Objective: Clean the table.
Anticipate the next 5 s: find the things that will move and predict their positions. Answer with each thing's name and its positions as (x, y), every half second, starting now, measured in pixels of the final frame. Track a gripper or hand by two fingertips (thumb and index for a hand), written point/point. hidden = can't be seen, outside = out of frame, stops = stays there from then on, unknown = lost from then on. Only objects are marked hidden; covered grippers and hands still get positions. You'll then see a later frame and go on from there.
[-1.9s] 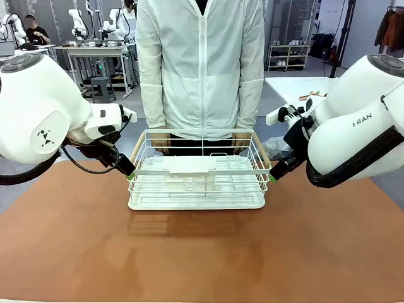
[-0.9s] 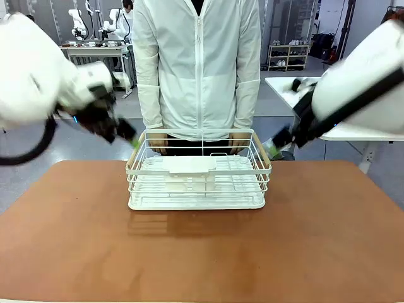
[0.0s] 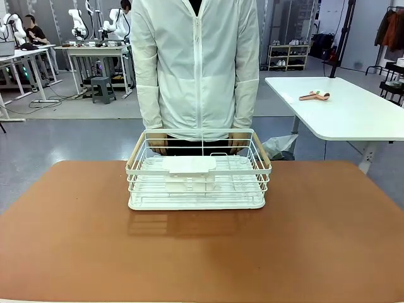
pink lint roller: (316, 96) (316, 96) (316, 96) (316, 96) (316, 96) (317, 93) (321, 87) (279, 91) (226, 97) (182, 101) (165, 94)
hand on the left: (167, 146)/(165, 154) (165, 147)/(163, 155) (164, 153)/(160, 160) (196, 148)/(191, 154) (228, 142)/(222, 149) (243, 139)/(237, 146) (235, 139)/(229, 146) (219, 127)/(214, 133) (202, 111)/(198, 117) (186, 99)/(183, 105) (164, 96)/(158, 105)
hand on the right: (229, 146)/(231, 153) (227, 145)/(228, 151) (228, 131)/(230, 138) (254, 116)/(258, 120) (281, 101)/(286, 103) (301, 91)/(306, 92) (312, 87)/(315, 91) (276, 88)/(278, 92) (229, 89)/(229, 94) (192, 91)/(191, 96) (207, 100)/(205, 105)

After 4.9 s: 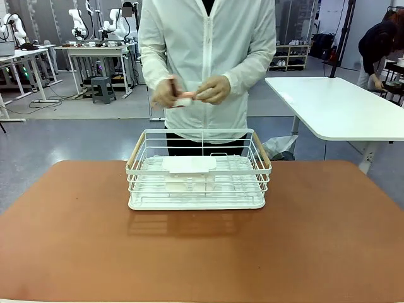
pink lint roller: (178, 95) (115, 92) (91, 94) (89, 96) (83, 97) (79, 99) (80, 99) (80, 100) stops
hand on the left: (176, 97)/(170, 106) (114, 91)/(110, 101) (90, 92)/(88, 102) (89, 94)/(88, 104) (82, 94)/(83, 105) (78, 96)/(80, 106) (79, 97)/(80, 107) (79, 98)/(81, 108) stops
hand on the right: (197, 93)/(195, 98) (246, 129)/(246, 135) (262, 144)/(263, 151) (251, 145)/(253, 153) (238, 147)/(239, 155) stops
robot's left gripper: outside outside outside outside (26, 65)/(7, 94) (38, 66)/(23, 97) (50, 68)/(38, 100) (58, 77)/(45, 109) (63, 86)/(54, 108) (63, 93)/(60, 100) (62, 93)/(61, 98)

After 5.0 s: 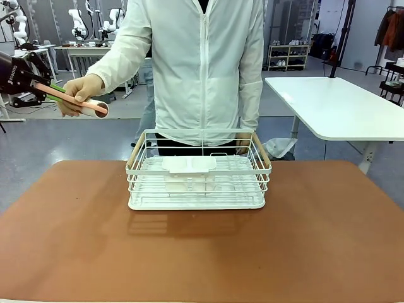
white wire dish rack: (198, 171) (198, 171) (198, 171) (198, 171) (198, 171) (199, 156) (200, 132) (203, 118) (207, 112) (198, 109) (183, 105)
pink lint roller: (78, 102) (78, 103) (78, 103) (78, 103) (78, 103) (78, 103) (78, 103) (78, 103) (78, 103) (90, 114) (110, 132)
hand on the left: (78, 100)/(80, 110) (108, 121)/(107, 130) (138, 141)/(135, 149) (142, 149)/(136, 158) (140, 152)/(130, 160) (145, 141)/(134, 148) (148, 120)/(138, 125) (154, 112)/(146, 116) (161, 109)/(154, 113) (155, 104)/(149, 109) (141, 100)/(135, 105)
hand on the right: (237, 147)/(237, 155) (235, 147)/(236, 155) (233, 147)/(235, 155) (250, 146)/(254, 153) (258, 147)/(267, 155) (256, 138)/(266, 145) (254, 120)/(265, 124) (250, 110)/(262, 113) (249, 111)/(260, 114) (239, 109)/(249, 112) (223, 103)/(231, 106)
robot's left gripper: (62, 93)/(61, 98) (63, 93)/(60, 100) (63, 93)/(60, 100) (63, 93)/(60, 100) (63, 93)/(60, 100) (63, 93)/(60, 100) (63, 93)/(60, 100) (63, 93)/(60, 100) (63, 93)/(60, 100) (72, 90)/(67, 95) (106, 123)/(102, 127)

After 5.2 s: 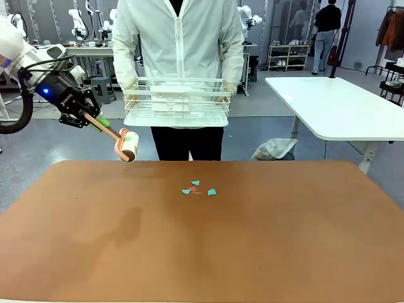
white wire dish rack: (177, 104) (183, 106) (189, 108) (196, 109) stops
pink lint roller: (118, 139) (131, 149) (144, 159) (157, 169) (159, 174) (162, 179) (177, 182) (211, 183) (230, 182) (194, 175) (157, 168)
hand on the left: (136, 99)/(130, 104) (142, 99)/(136, 105) (148, 99)/(141, 105) (153, 99)/(147, 105) stops
hand on the right: (217, 100)/(224, 104) (224, 101)/(231, 105) (231, 101)/(238, 105) (239, 101)/(245, 106) stops
robot's left gripper: (108, 126)/(103, 130) (109, 128)/(105, 131) (131, 150)/(127, 153) (147, 157)/(143, 160) (148, 168)/(144, 171) (152, 170)/(147, 173) (165, 170)/(161, 173) (224, 173)/(220, 176) (227, 171)/(223, 175) (202, 143)/(198, 147) (126, 150)/(121, 154)

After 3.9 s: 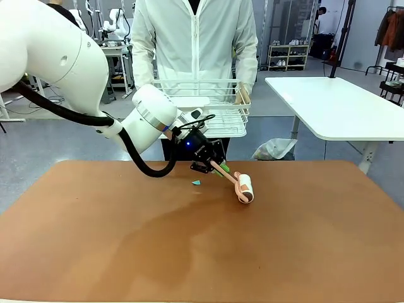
pink lint roller: (237, 183) (201, 176) (165, 169) (137, 164) (145, 166) (153, 168) (172, 175) (208, 176) (230, 171) (227, 153) (208, 135)
teal paper scrap: hidden hidden hidden (153, 167) (159, 169) (165, 171) (181, 174) hidden hidden hidden hidden
hand on the left: (153, 100)/(147, 106) (153, 101)/(147, 107) (153, 102)/(147, 107) (154, 102)/(147, 108) (154, 102)/(148, 108) (155, 102)/(148, 108) (155, 102)/(148, 108) (155, 102)/(148, 108) (154, 102)/(148, 108) (151, 101)/(145, 107) (145, 101)/(140, 107)
robot's left gripper: (228, 172)/(223, 176) (215, 148)/(211, 152) (134, 150)/(130, 154) (128, 151)/(124, 154) (136, 150)/(132, 153) (145, 156)/(141, 159) (165, 163)/(161, 165) (204, 164)/(199, 167) (222, 164)/(218, 167) (223, 138)/(219, 141) (211, 124)/(206, 128)

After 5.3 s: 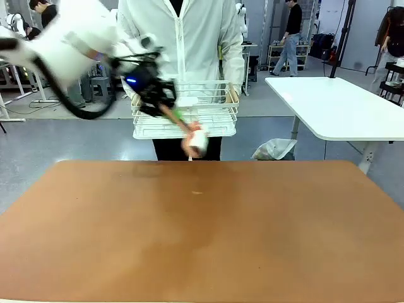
white wire dish rack: (185, 111) (180, 111) (175, 112) (175, 114) (186, 128) (192, 146) (195, 165) (196, 173) stops
pink lint roller: (188, 133) (126, 135) (64, 137) (39, 138) (39, 138) (39, 138) (39, 138) (39, 138) (39, 138) (39, 138) (42, 137)
hand on the left: (141, 102)/(136, 108) (138, 103)/(131, 108) (134, 103)/(127, 109) (134, 106)/(127, 112) (142, 120)/(133, 125) (142, 135)/(131, 141) (134, 146)/(124, 154) (146, 149)/(138, 158) (171, 147)/(166, 155) (196, 145)/(193, 152) (164, 142)/(159, 148)
hand on the right: (227, 102)/(234, 107) (222, 103)/(229, 108) (218, 104)/(225, 109) (217, 107)/(225, 112) (228, 121)/(238, 125) (241, 136)/(252, 140) (253, 146)/(263, 155) (255, 150)/(263, 160) (250, 150)/(256, 159) (246, 150)/(249, 158) (233, 147)/(234, 155)
robot's left gripper: (185, 120)/(180, 123) (35, 117)/(29, 118) (27, 122)/(22, 123) stops

